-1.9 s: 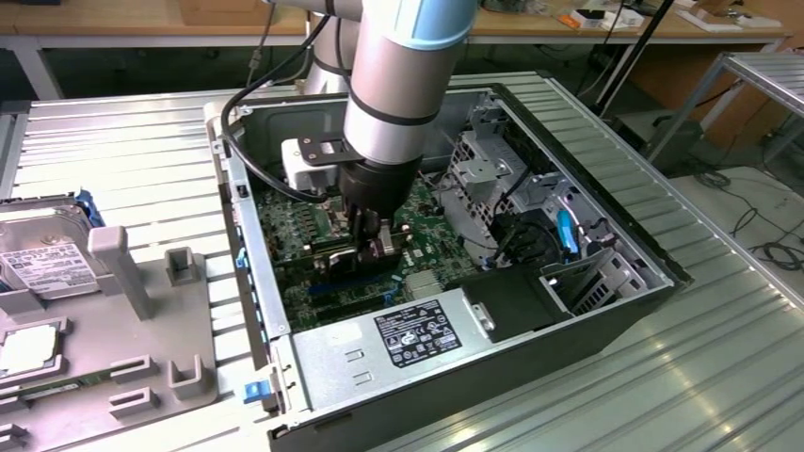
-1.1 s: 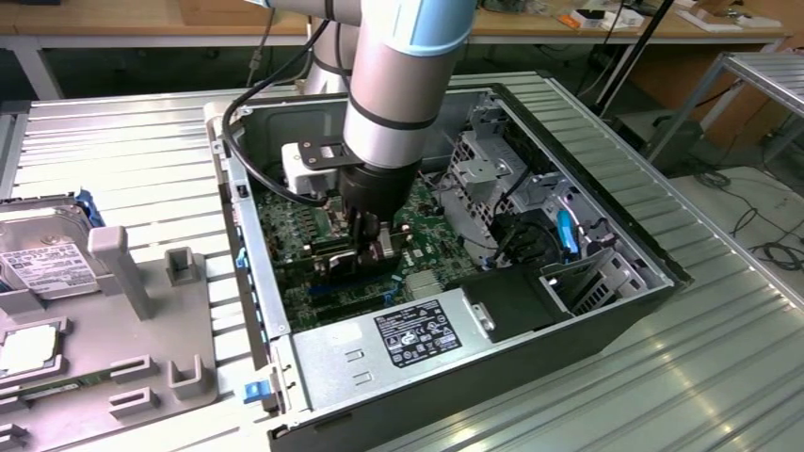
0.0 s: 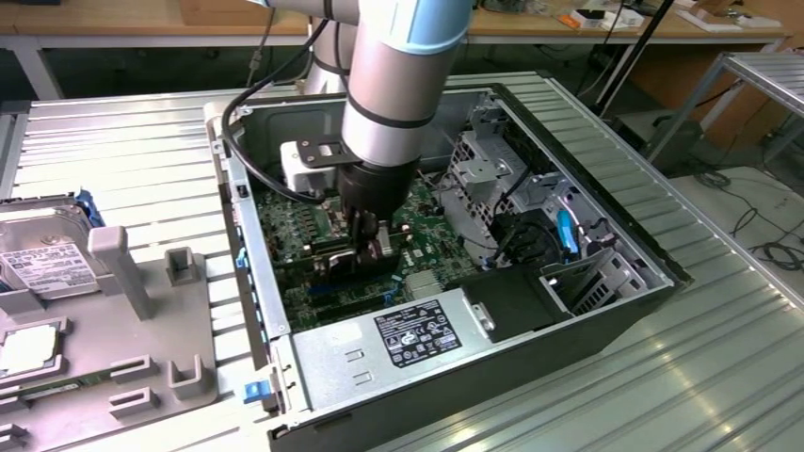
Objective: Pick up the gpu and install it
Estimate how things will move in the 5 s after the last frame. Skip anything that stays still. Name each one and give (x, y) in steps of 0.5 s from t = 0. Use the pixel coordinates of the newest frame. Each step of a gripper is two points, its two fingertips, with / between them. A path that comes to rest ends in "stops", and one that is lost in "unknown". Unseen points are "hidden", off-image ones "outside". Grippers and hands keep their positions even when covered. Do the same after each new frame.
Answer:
gripper: (352, 256)/(356, 267) (351, 256)/(355, 267) (350, 259)/(354, 270) (351, 258)/(355, 269) (348, 247)/(358, 276) (350, 229)/(362, 261) (354, 239)/(358, 249) (356, 244)/(356, 244) (356, 244)/(356, 244) (359, 245)/(359, 245) (359, 252)/(359, 253)

